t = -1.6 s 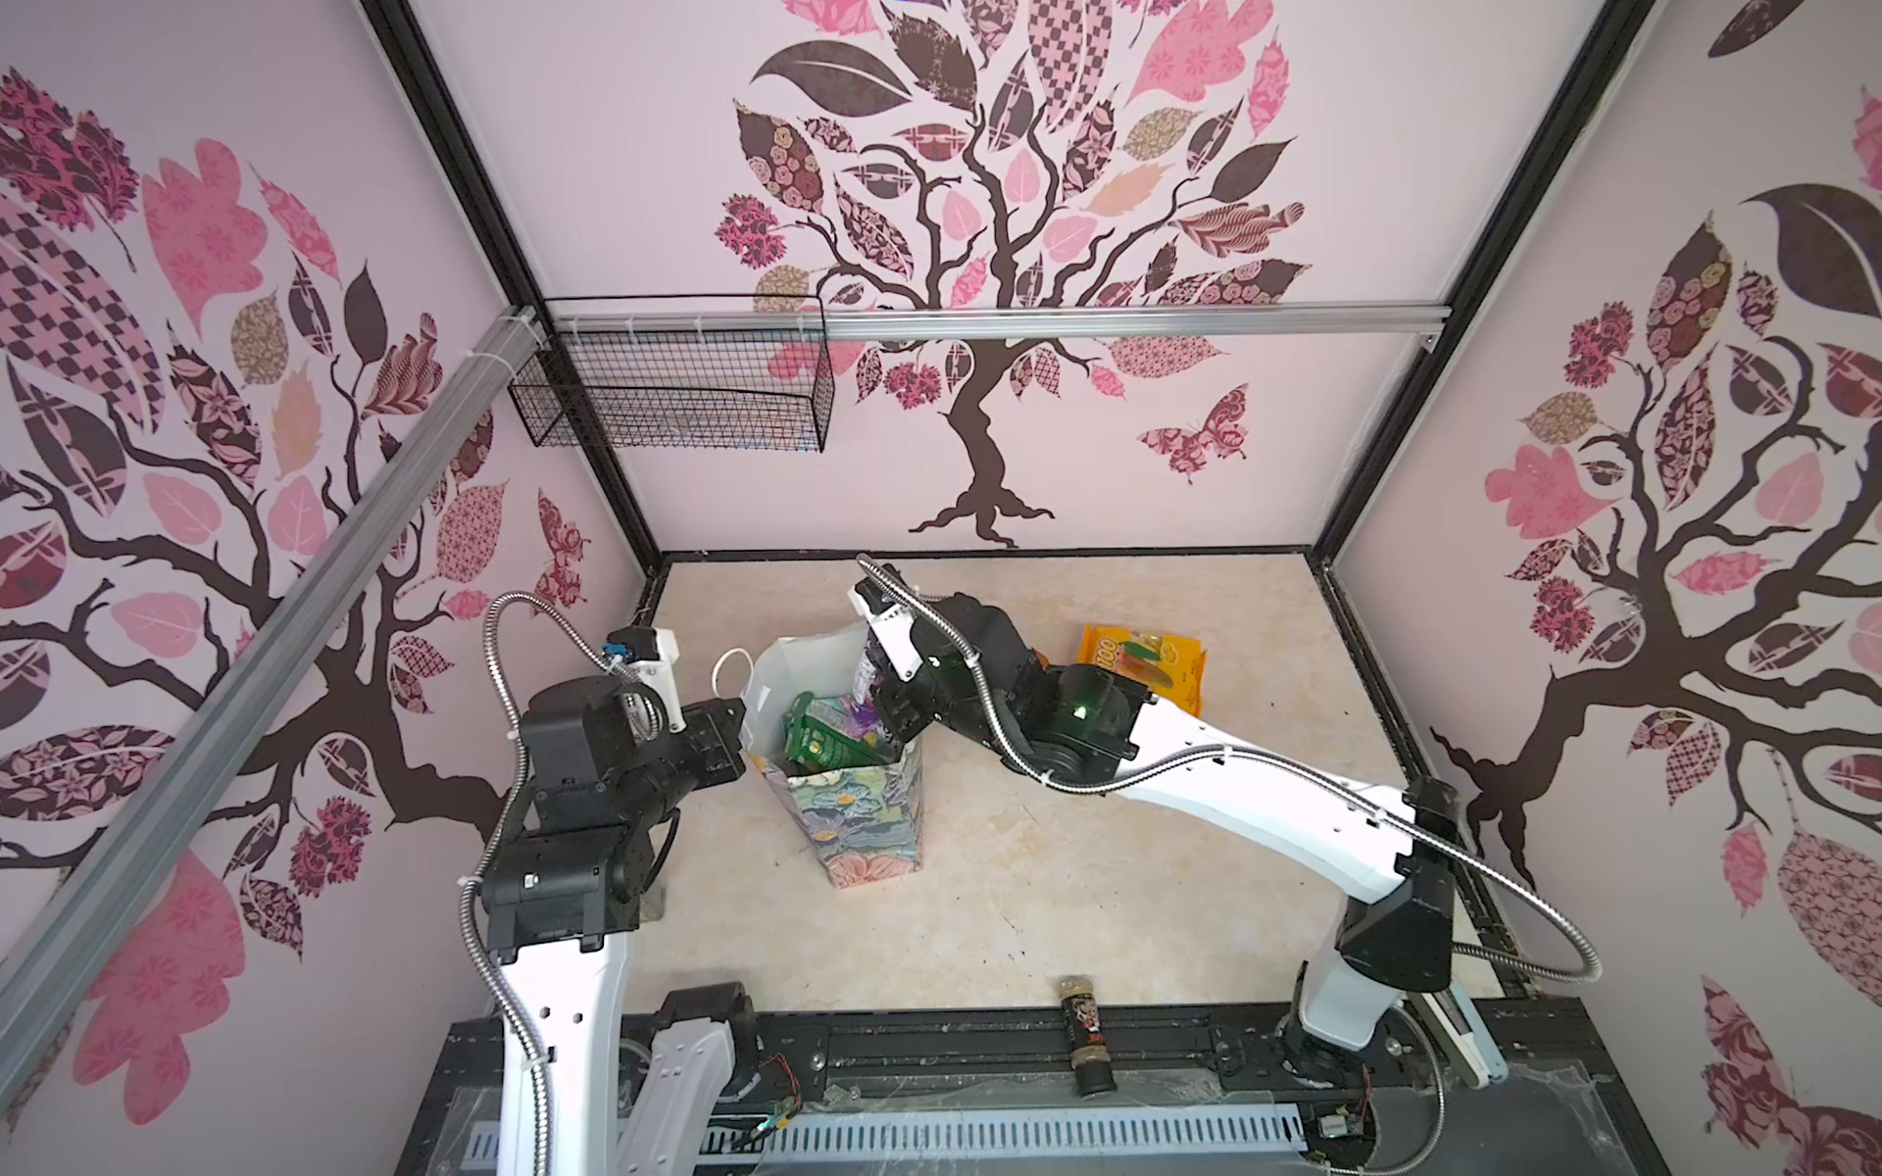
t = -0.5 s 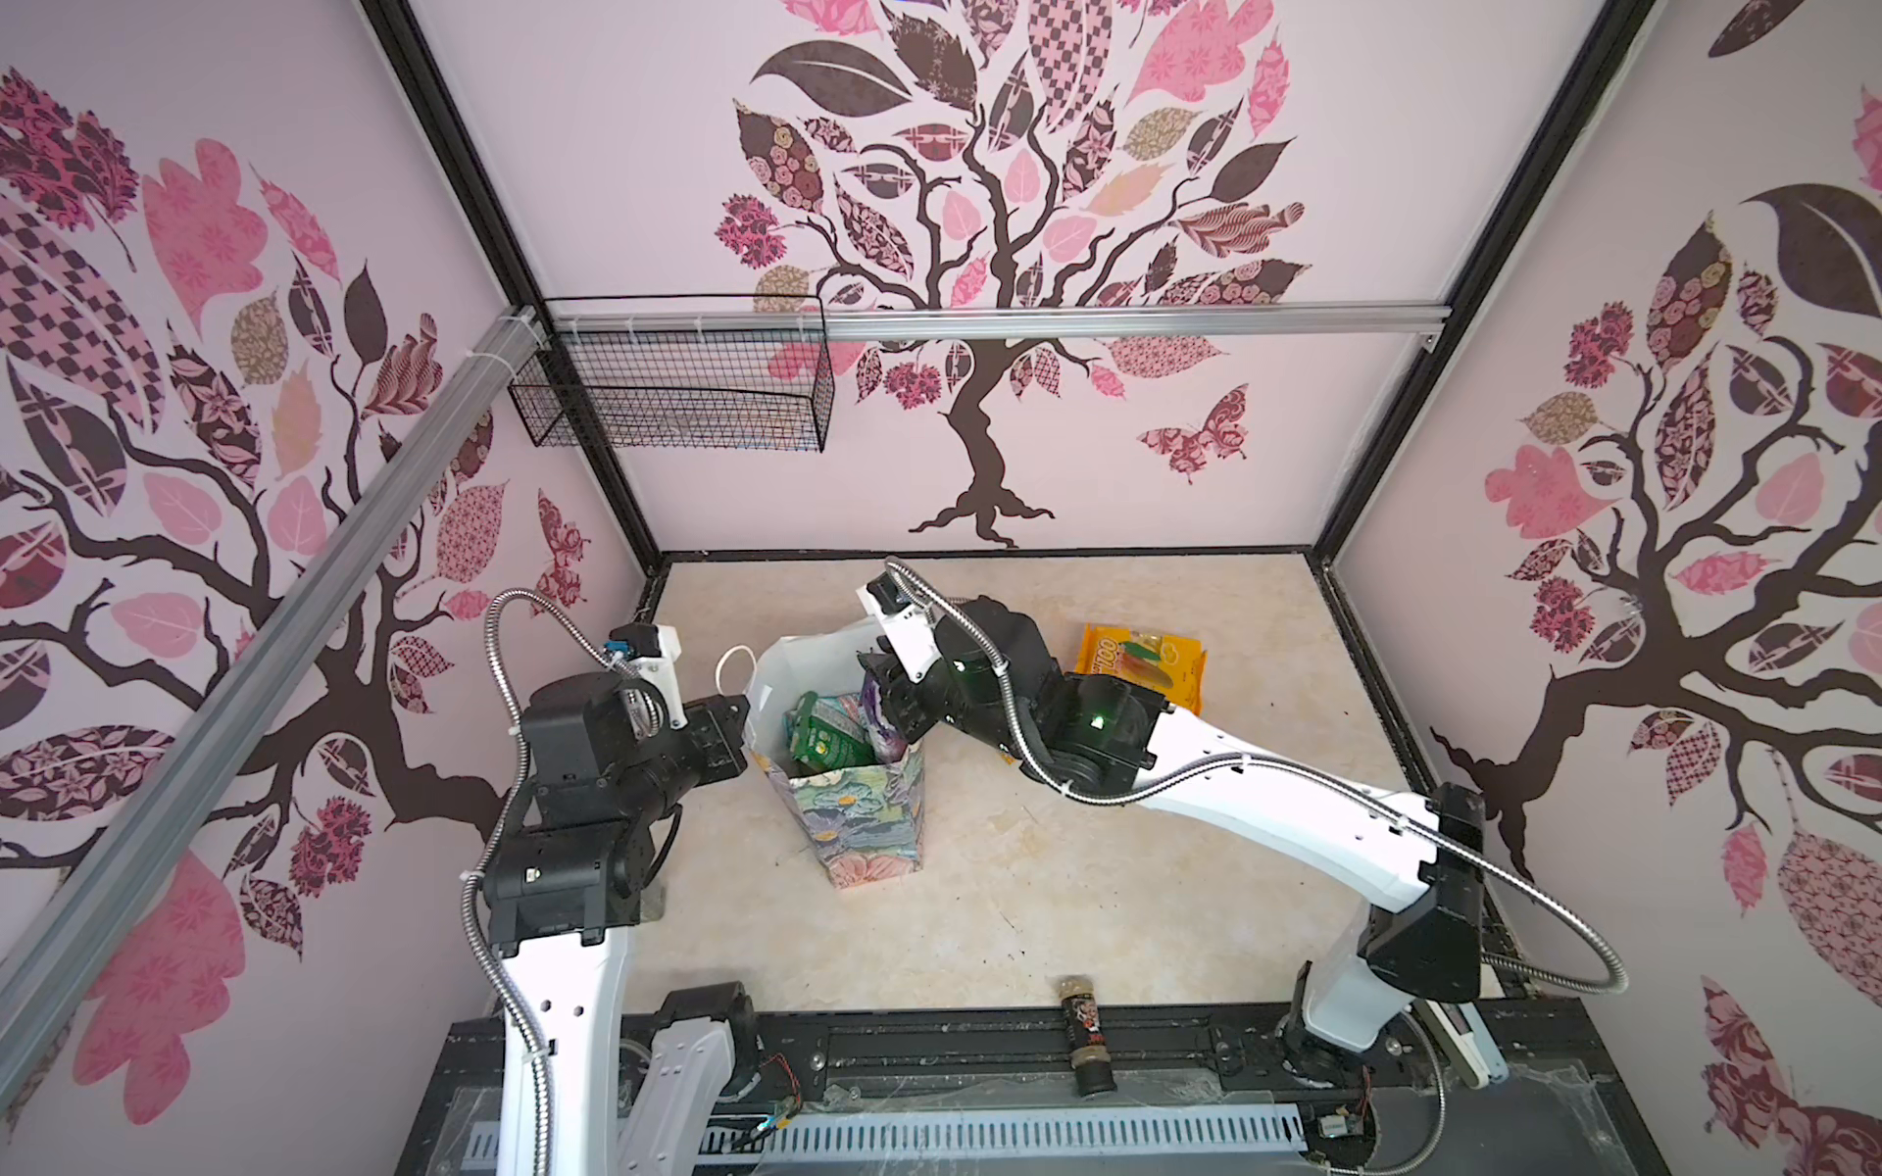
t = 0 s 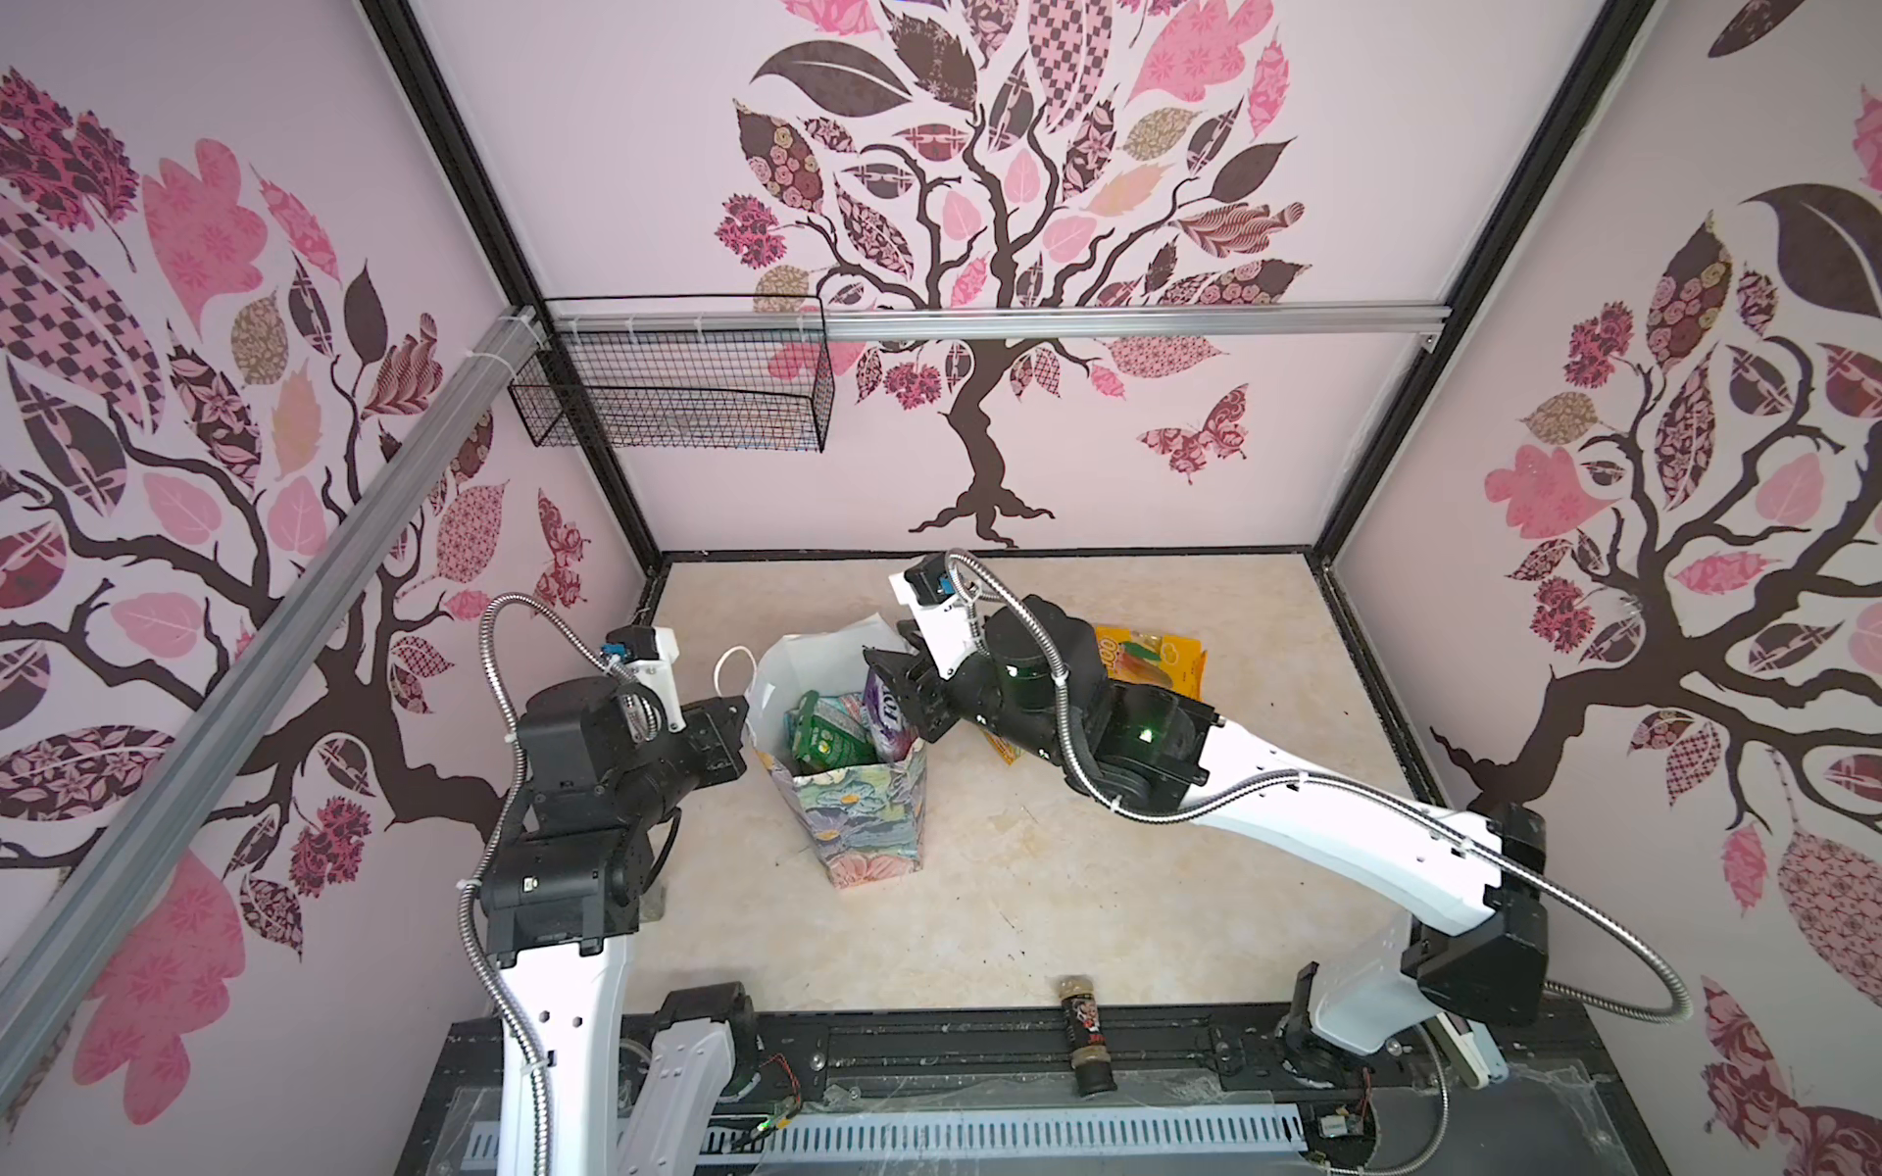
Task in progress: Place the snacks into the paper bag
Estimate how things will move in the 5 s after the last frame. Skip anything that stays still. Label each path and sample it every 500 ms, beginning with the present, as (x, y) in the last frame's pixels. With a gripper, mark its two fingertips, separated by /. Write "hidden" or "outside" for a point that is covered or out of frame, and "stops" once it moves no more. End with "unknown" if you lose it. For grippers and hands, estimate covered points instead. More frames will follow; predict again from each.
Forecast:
right gripper: (879, 682)/(897, 644) (972, 665)/(982, 630) (1056, 651)/(1059, 619) (1014, 675)/(1024, 642) (973, 699)/(990, 664) (957, 712)/(978, 677) (953, 714)/(974, 679) (953, 721)/(973, 688) (955, 722)/(973, 695) stops

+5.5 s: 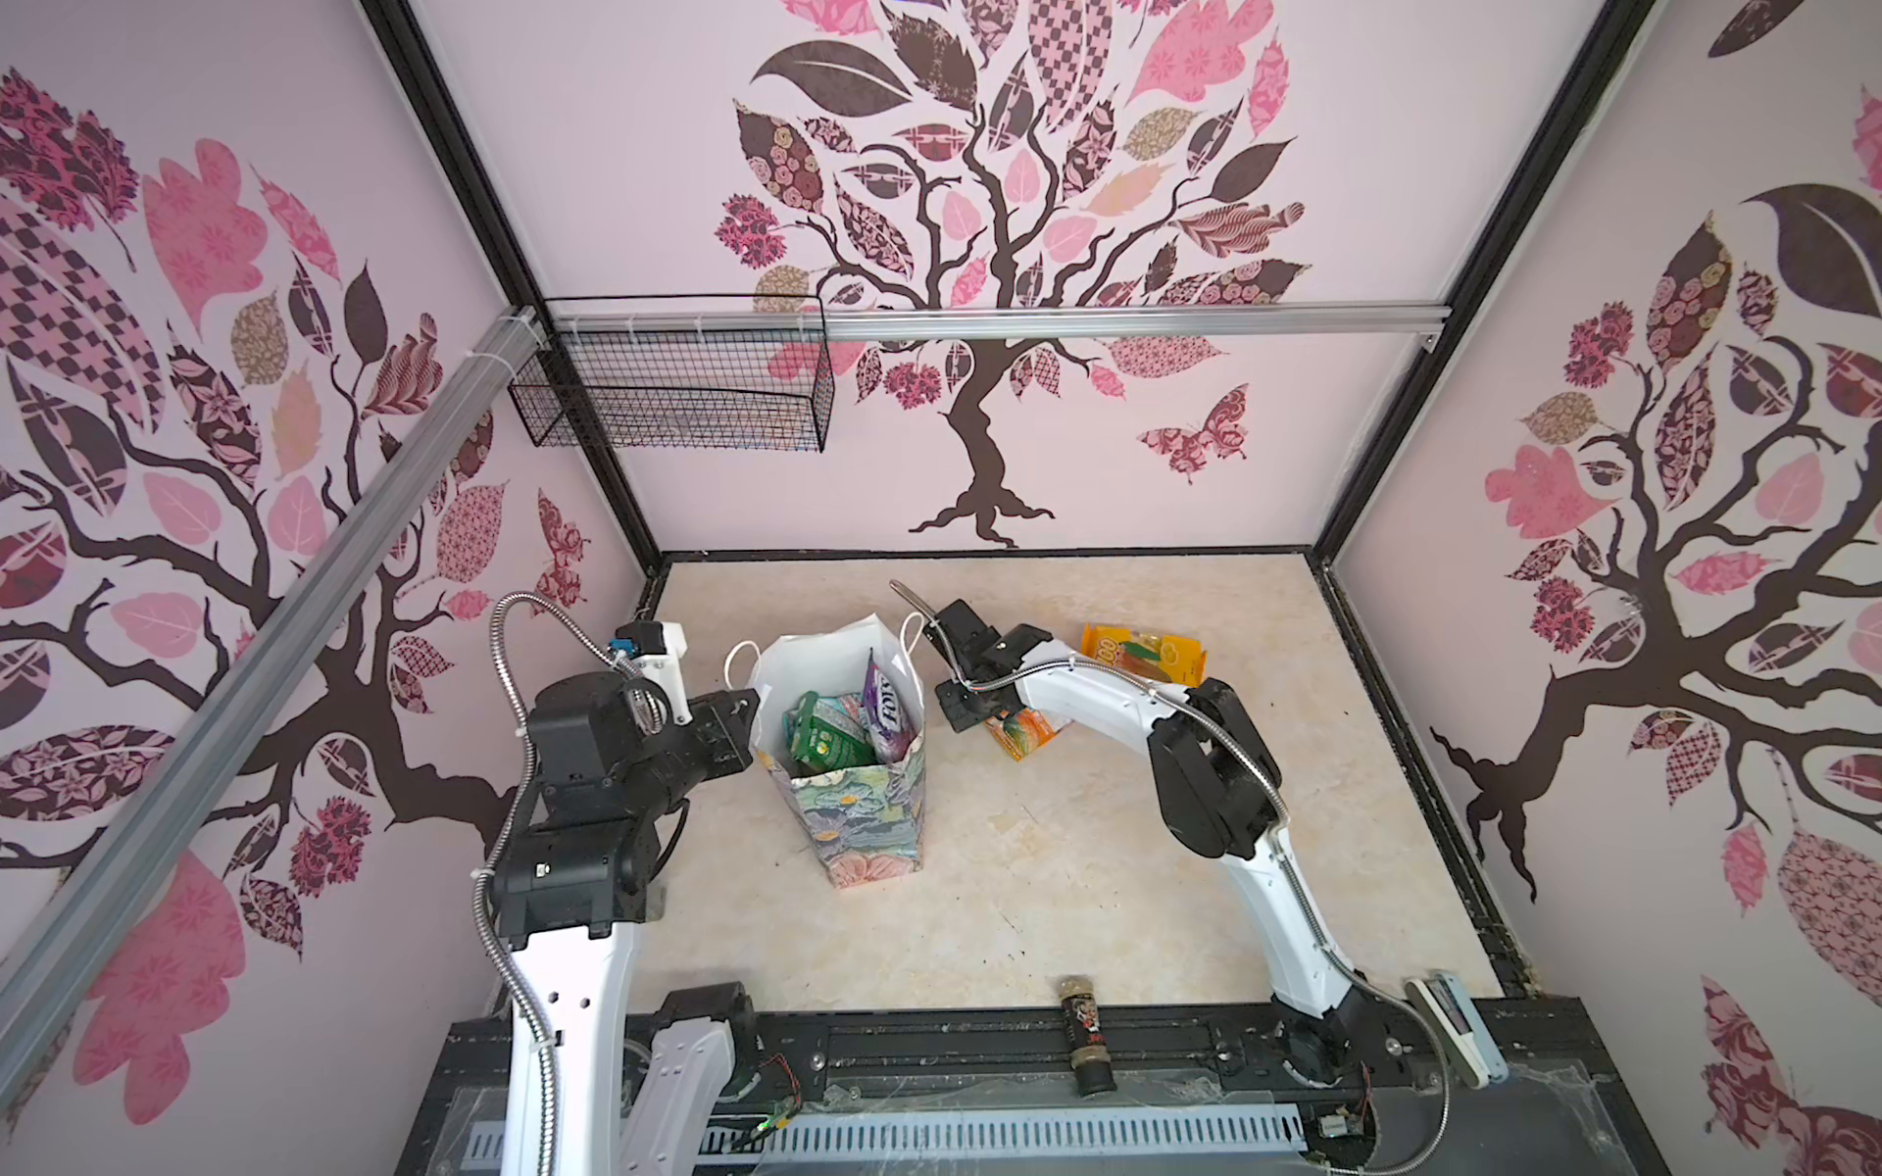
orange snack packet: (1020, 703) (1025, 698) (1020, 689) (1004, 681) (1011, 724) (1020, 763) stops
right gripper: (965, 714)/(973, 703) (969, 707)/(978, 696) (981, 686)/(989, 674) (973, 660)/(979, 648) (975, 638)/(981, 626) (983, 653)/(993, 639) (992, 720)/(1012, 701) (1002, 787)/(1031, 763) (1000, 810)/(1031, 785) (992, 803)/(1019, 781) (994, 800)/(1006, 788)

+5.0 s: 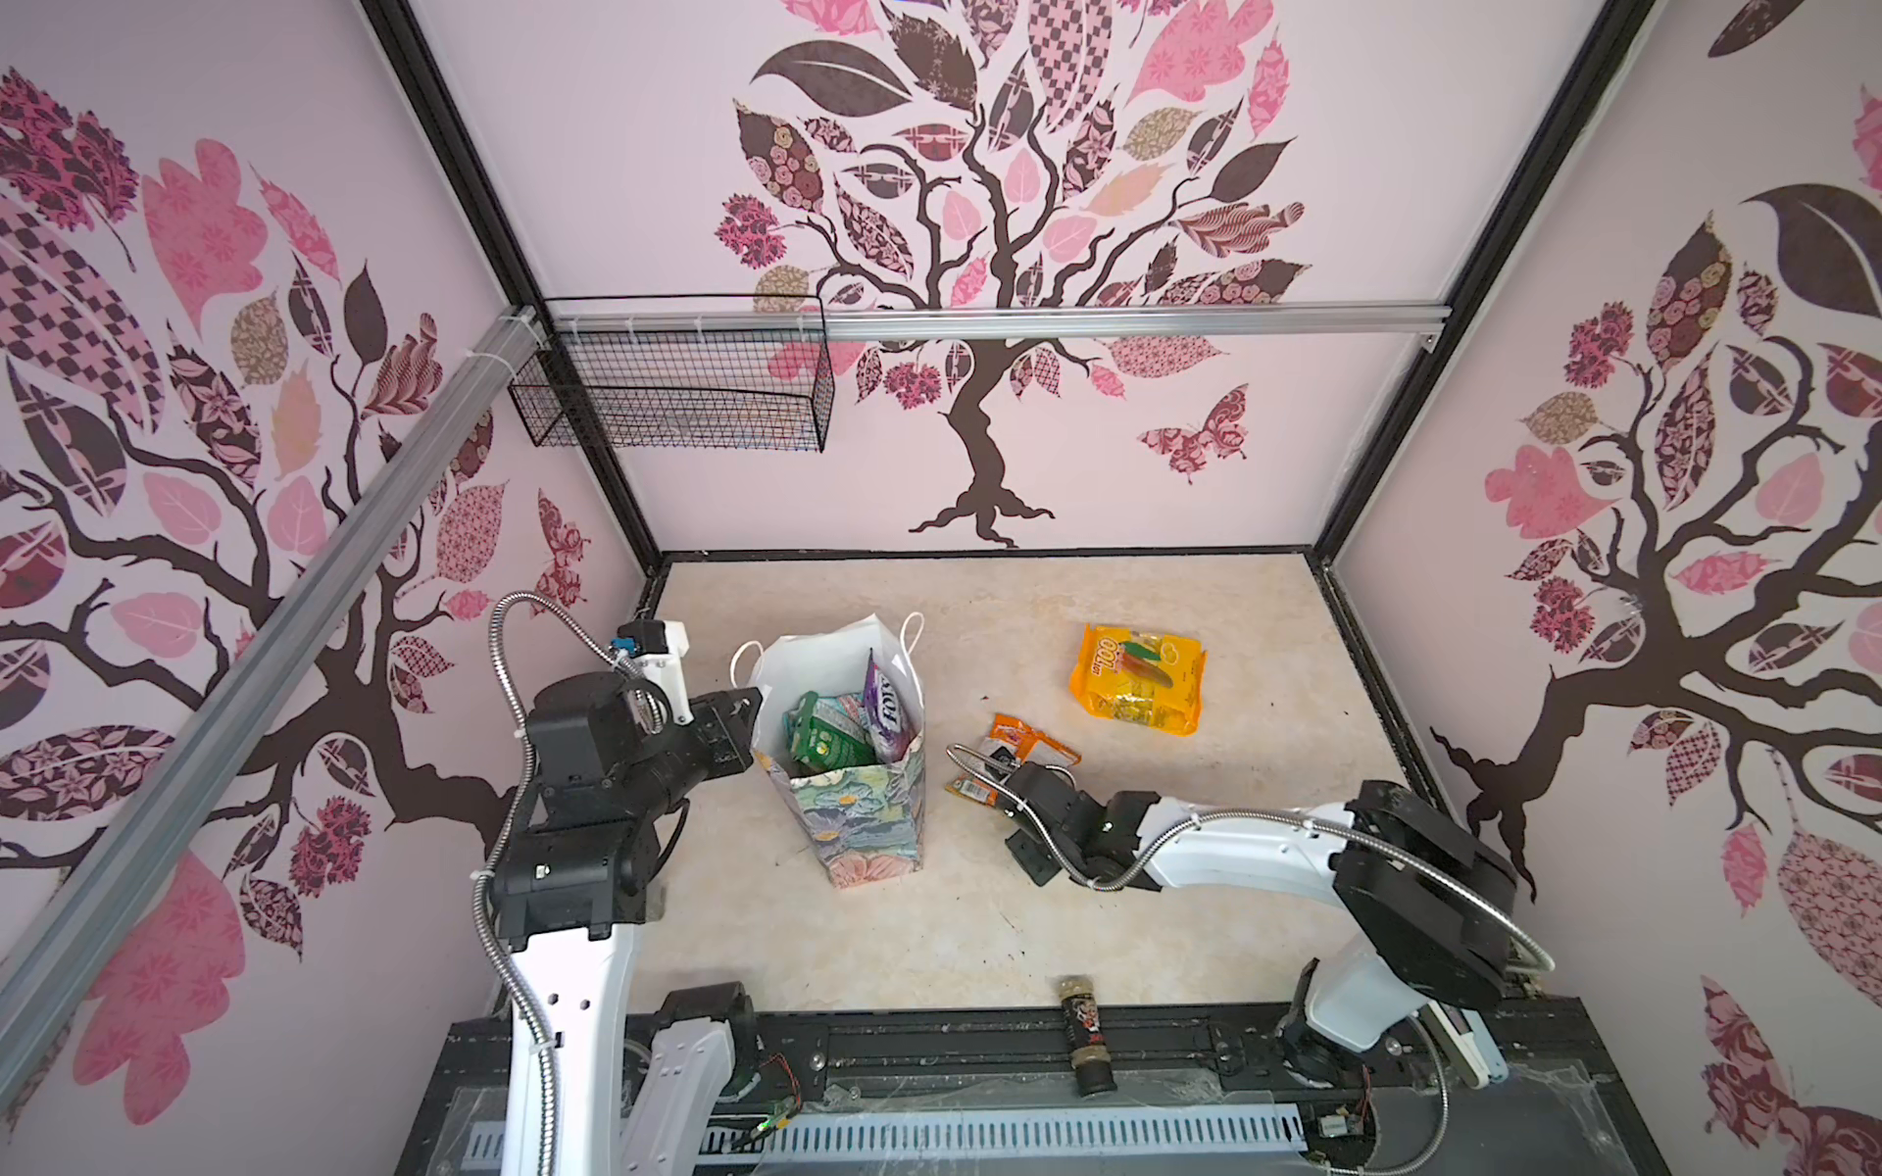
orange snack packet: (1015, 770) (997, 779) (985, 738) (990, 679) (977, 626) (945, 582) (863, 578) (832, 635) (828, 671) (834, 691) (836, 703)
right gripper: (994, 800)/(1006, 788) (1017, 791)/(1026, 779) (1000, 750)/(1009, 738) (994, 682)/(1003, 670) (973, 616)/(982, 605) (939, 556)/(948, 544) (854, 554)/(863, 542) (821, 617)/(830, 605) (815, 656)/(823, 644) (831, 682)/(840, 671) (840, 697)/(851, 682)

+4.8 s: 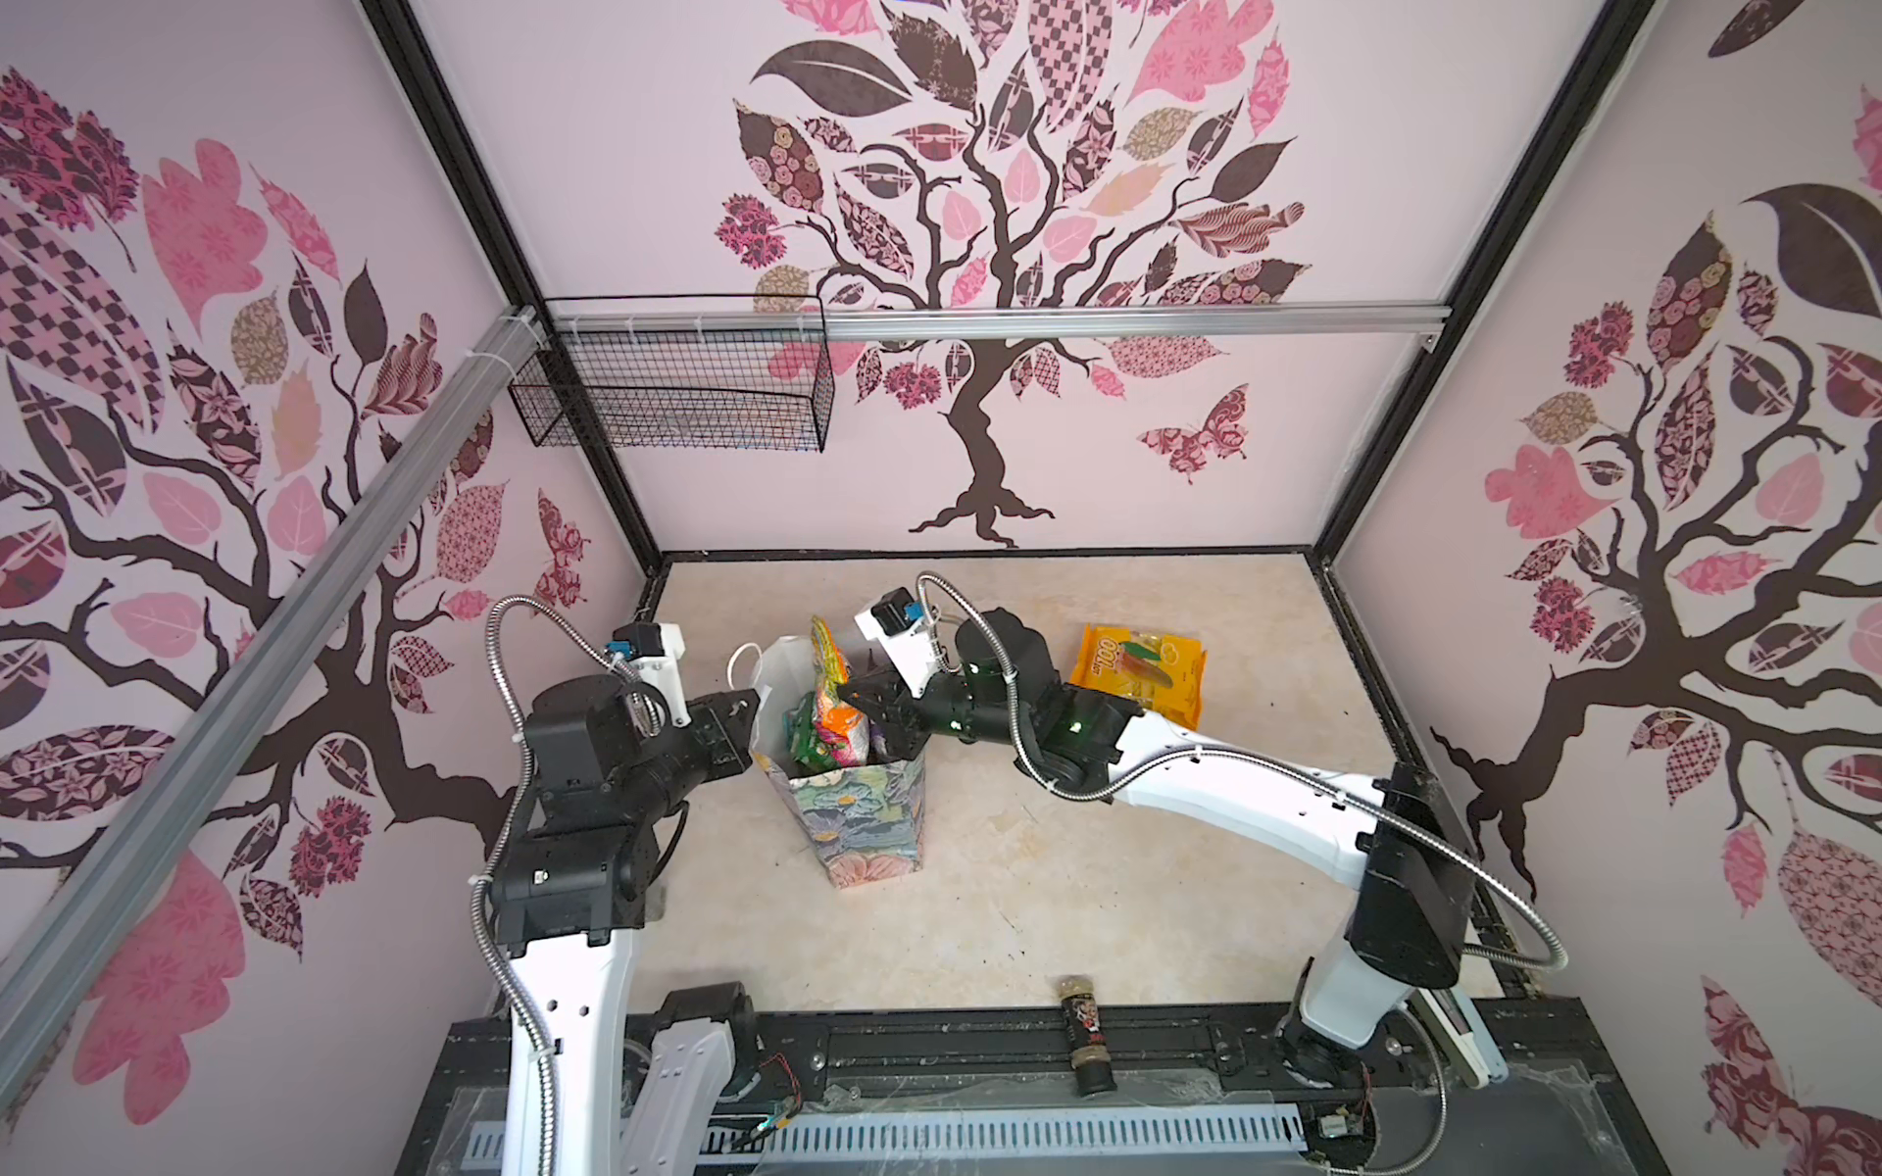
right gripper: (838, 697)/(847, 685) (842, 698)/(858, 678) (845, 699)/(869, 670) (838, 656)/(872, 623) (959, 651)/(996, 636) (1129, 676)/(1129, 638) (1094, 647)/(1094, 612) (1029, 664)/(1032, 629) (853, 714)/(876, 682) (814, 736)/(840, 711) (793, 746)/(819, 725)

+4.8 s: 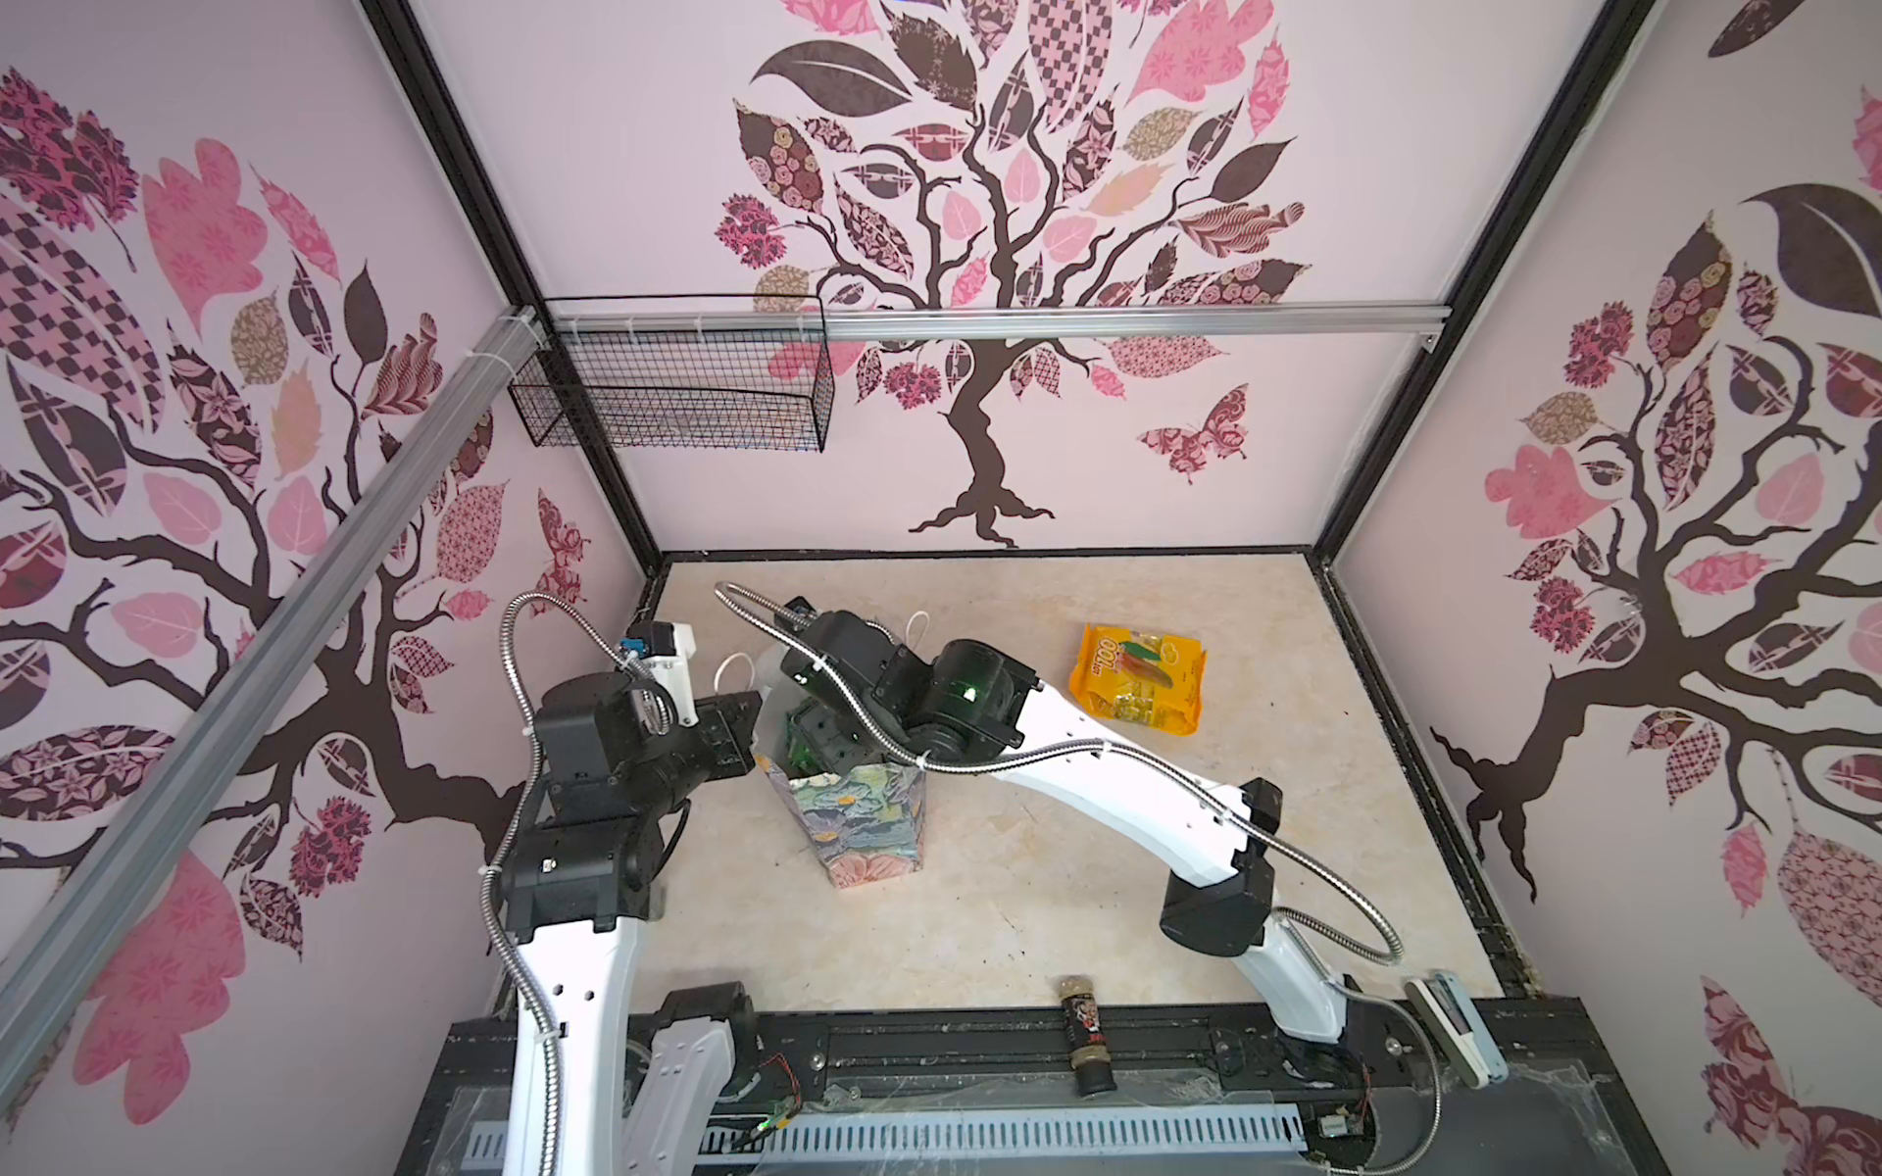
orange snack packet: hidden hidden hidden (826, 713) (860, 709) (843, 714) (847, 714) (847, 714) (850, 717) (854, 719) (870, 723)
left gripper: (762, 694)/(762, 706) (760, 694)/(760, 706) (759, 694)/(759, 706) (759, 694)/(759, 706) (759, 694)/(759, 706) (763, 691)/(760, 711) (766, 676)/(754, 725) (773, 661)/(753, 727) (817, 687)/(796, 730) (847, 711)/(824, 732) (881, 717)/(857, 729)
right gripper: (791, 750)/(818, 729) (796, 740)/(821, 719) (800, 729)/(824, 709) (820, 722)/(843, 701) (865, 718)/(885, 698) (852, 690)/(874, 669) (891, 679)/(908, 658) (928, 667)/(939, 654) (939, 661)/(945, 650) stops

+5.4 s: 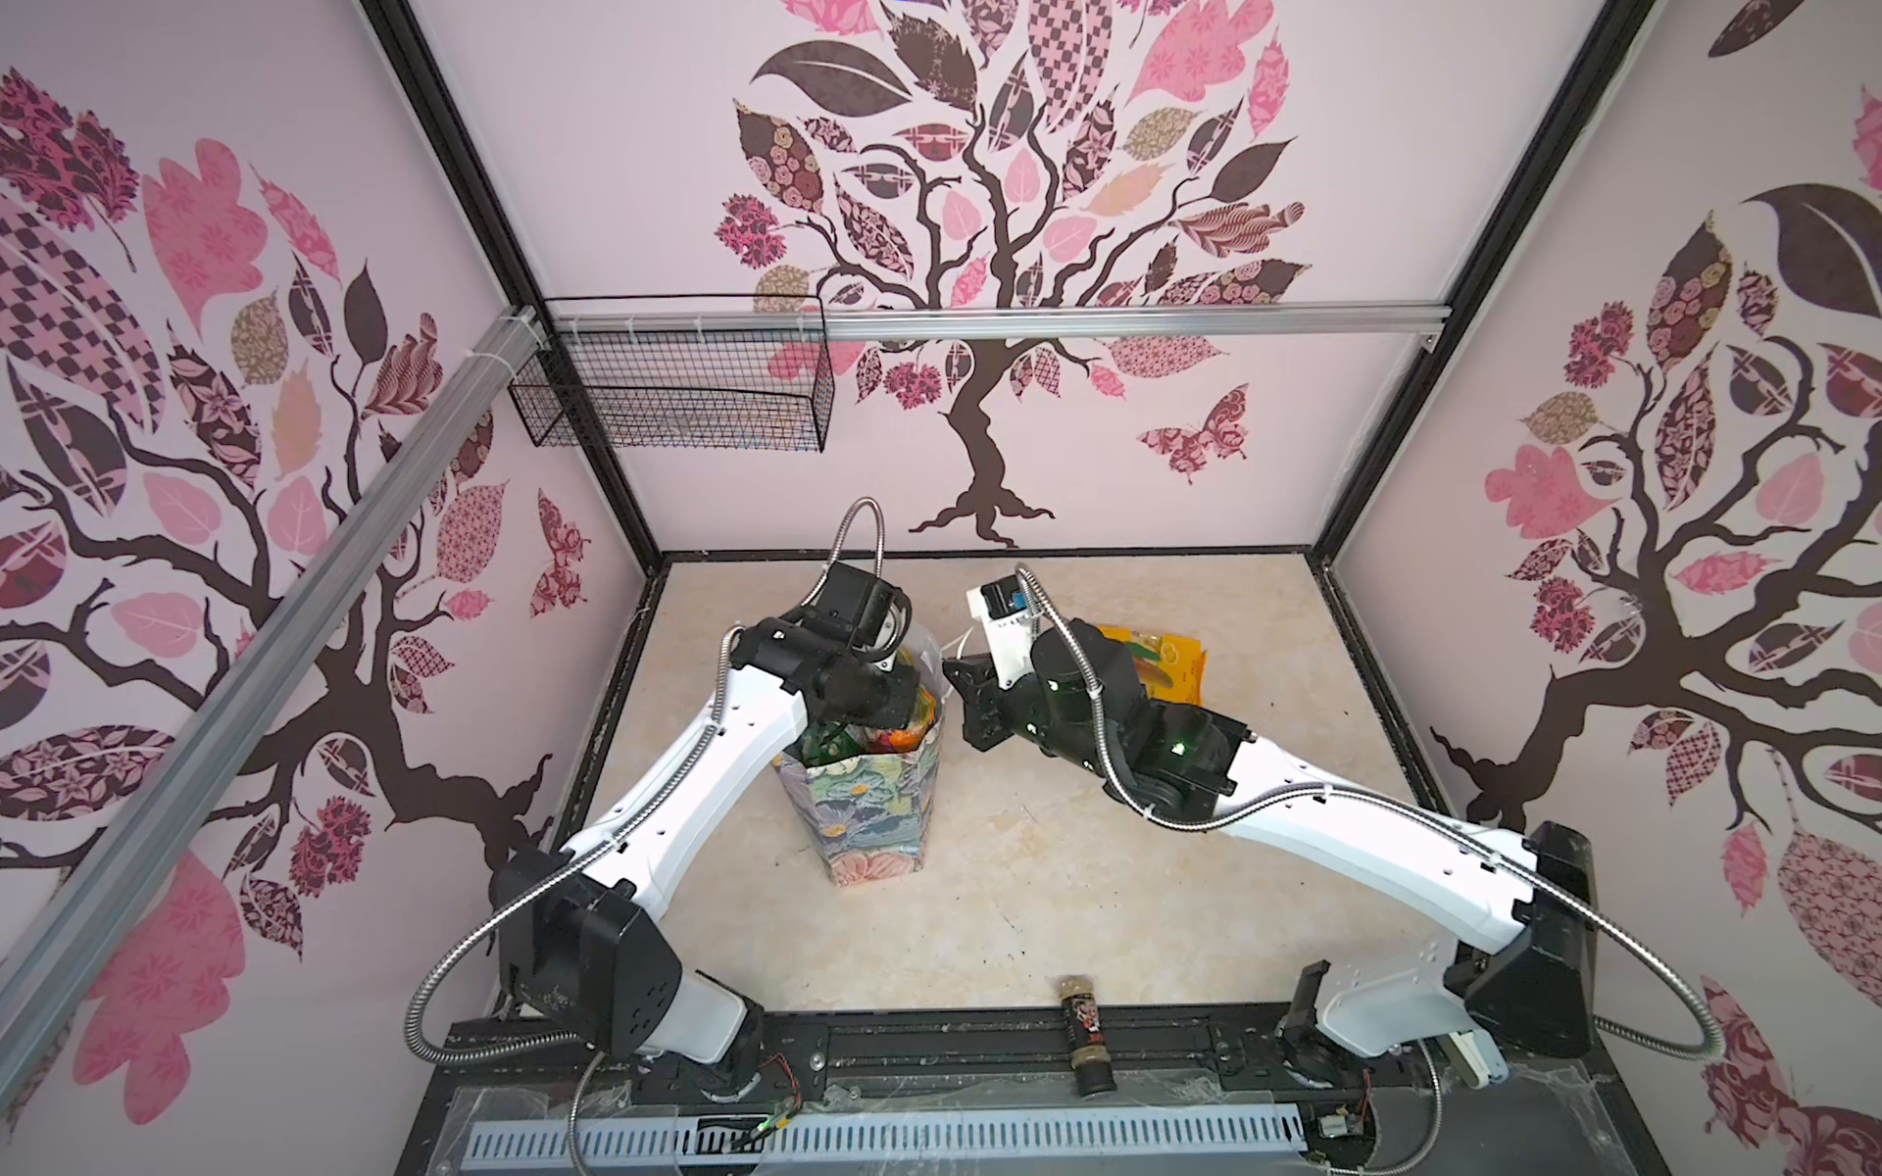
left gripper: (900, 717)/(876, 729) (914, 723)/(891, 738) (841, 697)/(828, 723) (762, 688)/(764, 733) (749, 708)/(755, 752) (760, 693)/(764, 731) (764, 691)/(764, 724) (764, 691)/(764, 713) stops
right gripper: (941, 667)/(947, 659) (944, 670)/(950, 661) (948, 669)/(964, 656) (992, 669)/(1022, 657) (1055, 676)/(1084, 666) (1053, 689)/(1083, 665) (1057, 694)/(1086, 666) (1062, 692)/(1089, 661) (1069, 684)/(1091, 659) (1079, 673)/(1091, 659) (1082, 670)/(1091, 659)

